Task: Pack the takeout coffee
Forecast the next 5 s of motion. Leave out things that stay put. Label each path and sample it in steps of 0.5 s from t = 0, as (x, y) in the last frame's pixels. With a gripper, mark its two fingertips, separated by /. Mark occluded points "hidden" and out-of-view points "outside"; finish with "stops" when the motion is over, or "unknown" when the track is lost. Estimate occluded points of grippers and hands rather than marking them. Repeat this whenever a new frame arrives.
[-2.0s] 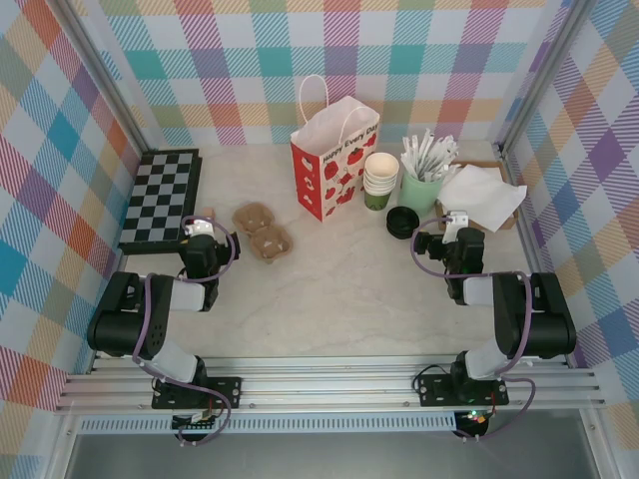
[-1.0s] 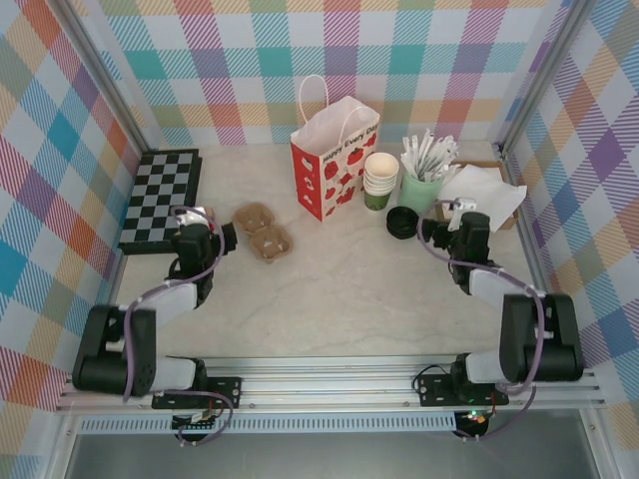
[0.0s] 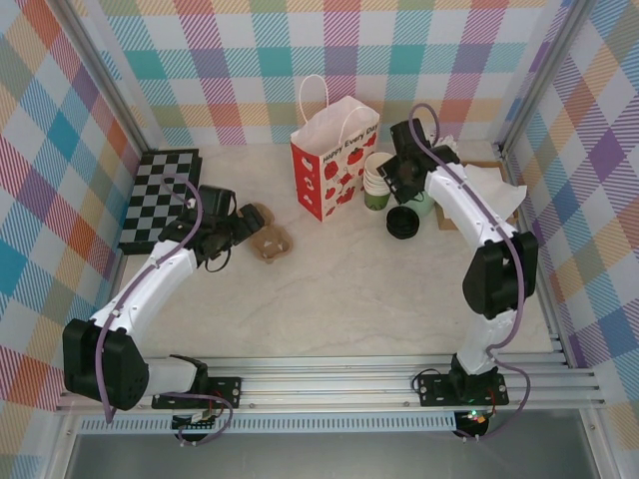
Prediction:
green paper cup: (380, 175) (380, 175) (380, 175) (378, 174) (375, 166) (371, 169) (356, 199) (341, 229) (332, 246) stops
robot's left gripper: (225, 241)/(255, 221) (216, 244)/(246, 222) (215, 244)/(245, 223) (212, 244)/(243, 224) (213, 244)/(244, 225) (226, 239)/(258, 224) (228, 234)/(258, 217) (233, 241)/(262, 221) (237, 248)/(266, 227) (239, 247)/(267, 225) (241, 252)/(268, 230)
robot's right gripper: (385, 175)/(396, 192) (387, 170)/(394, 182) (387, 173)/(390, 179) (386, 175)/(390, 180) (390, 175)/(390, 175) (397, 156)/(397, 157) (383, 182)/(384, 182) (355, 236)/(356, 236) (342, 240)/(354, 241) (406, 213)/(432, 231) (410, 223)/(419, 248)

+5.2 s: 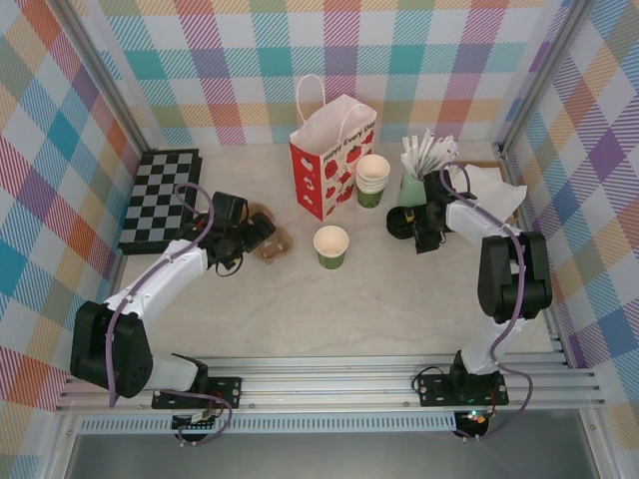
black cup lid: (402, 221) (404, 219) (408, 213) (405, 209) (397, 208) (386, 206) (370, 204) (356, 202) (351, 202) (346, 195) (347, 190)
robot's left gripper: (241, 253)/(268, 230) (242, 253)/(269, 231) (243, 252)/(270, 231) (244, 245)/(273, 226) (246, 244)/(275, 226) (298, 195)/(327, 195) (324, 199)/(350, 203) (332, 197)/(349, 200) (340, 200)/(341, 200) (332, 199)/(333, 199) (337, 197)/(338, 197)
robot's right gripper: (409, 221)/(416, 245) (408, 227)/(411, 239) (414, 226)/(415, 230) (416, 224)/(419, 229) (417, 226)/(417, 227) (391, 204)/(392, 204) (375, 197)/(375, 197) (369, 197)/(370, 197) (362, 201)/(373, 197) (357, 196)/(381, 208) (351, 197)/(364, 206)

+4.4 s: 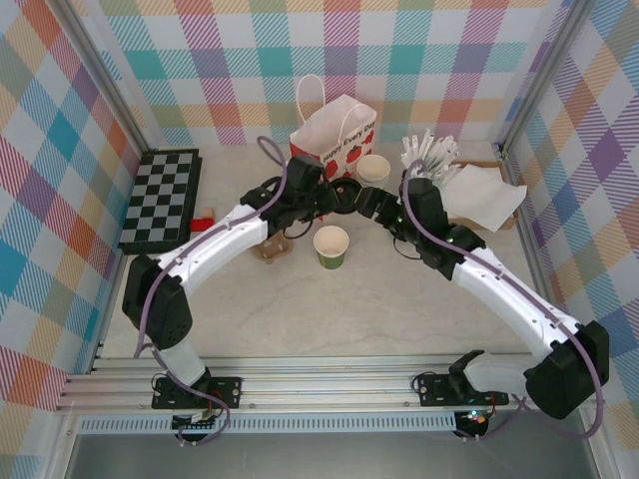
black cup lid: (345, 196) (347, 191) (348, 186) (338, 197) (320, 218) (315, 222) (313, 220) (308, 218) (306, 228) (318, 236) (326, 237)
robot's left gripper: (331, 200)/(332, 199) (336, 198)/(337, 197) (336, 196)/(340, 193) (267, 200)/(294, 191) (285, 214)/(300, 210) (294, 228)/(302, 226) (299, 225)/(304, 223) (304, 221)/(304, 221) (285, 226)/(285, 226) (307, 235)/(307, 235) (315, 236)/(315, 236)
robot's right gripper: (362, 196)/(389, 207) (351, 197)/(365, 207) (356, 193)/(359, 195) (361, 175)/(364, 172) (325, 209)/(325, 207) (316, 214)/(317, 212) (314, 214)/(314, 212) (313, 210)/(314, 208) (347, 222)/(376, 191) (357, 226)/(380, 241) (350, 233)/(363, 244)

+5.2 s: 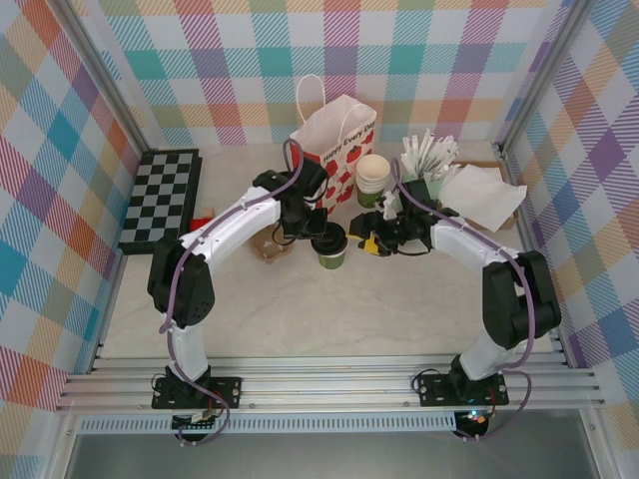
green paper cup: (332, 246) (332, 247) (332, 247) (327, 251) (329, 258) (330, 259) (330, 259) (324, 256) (320, 253) stops
black cup lid: (329, 238) (330, 241) (330, 241) (328, 245) (329, 252) (330, 254) (330, 254) (324, 251) (320, 247) stops
robot's left gripper: (316, 236)/(316, 236) (319, 238)/(319, 238) (320, 240)/(320, 240) (318, 240)/(318, 240) (320, 244)/(320, 244) (322, 246)/(322, 246) (321, 249)/(321, 249) (316, 246)/(316, 246) (305, 247)/(305, 247) stops
robot's right gripper: (346, 235)/(358, 246) (344, 239)/(353, 247) (346, 246)/(351, 250) (352, 240)/(361, 248) (348, 233)/(356, 243) (343, 244)/(350, 251) (344, 247)/(349, 252) (344, 227)/(359, 241) (346, 241)/(365, 258) (330, 251)/(346, 265) (331, 251)/(345, 266)

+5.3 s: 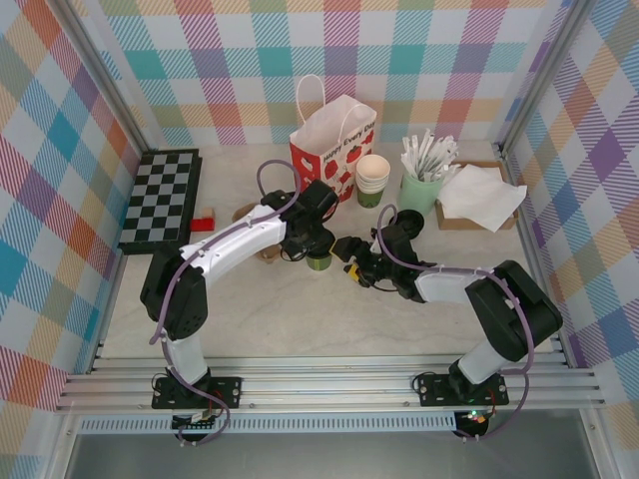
green paper cup: (318, 249) (320, 247) (336, 246) (344, 248) (346, 249) (346, 249) (346, 249) (346, 249) (347, 248) (353, 241) (372, 225)
black cup lid: (318, 242) (320, 242) (337, 241) (344, 242) (346, 242) (346, 242) (346, 242) (346, 242) (347, 242) (355, 235) (373, 218)
robot's left gripper: (307, 250)/(307, 250) (309, 241)/(309, 241) (327, 236)/(327, 236) (333, 238)/(333, 238) (335, 238)/(338, 238) (314, 214)/(343, 211) (273, 246)/(307, 234) (283, 256)/(316, 244) (285, 259)/(318, 248) (284, 256)/(317, 245) (251, 246)/(285, 230)
robot's right gripper: (332, 252)/(346, 269) (343, 240)/(363, 260) (375, 232)/(395, 247) (352, 240)/(370, 257) (348, 242)/(366, 258) (348, 240)/(370, 257) (344, 234)/(370, 241) (337, 243)/(366, 245) (334, 243)/(364, 247) (338, 240)/(363, 244) (372, 210)/(398, 217)

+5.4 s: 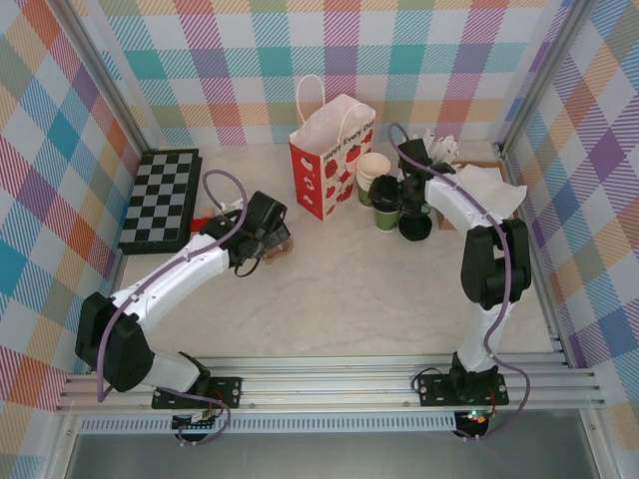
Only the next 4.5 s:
brown pulp cup carrier: (263, 233) (263, 233) (263, 233) (263, 233) (263, 233) (284, 248) (318, 274) (321, 280) stops
robot's left gripper: (240, 247)/(274, 229) (235, 249)/(268, 230) (233, 248)/(266, 228) (226, 250)/(253, 231) (250, 258)/(261, 252) (263, 263)/(263, 263) (298, 289)/(302, 290) (236, 261)/(271, 258) (208, 272)/(240, 253) (214, 264)/(246, 246)
robot's right gripper: (375, 197)/(401, 207) (380, 198)/(405, 209) (382, 199)/(410, 212) (392, 190)/(424, 204) (389, 195)/(419, 206) (364, 218)/(393, 215) (348, 272)/(367, 250) (324, 289)/(337, 268) (323, 289)/(328, 272) (320, 287)/(322, 278)

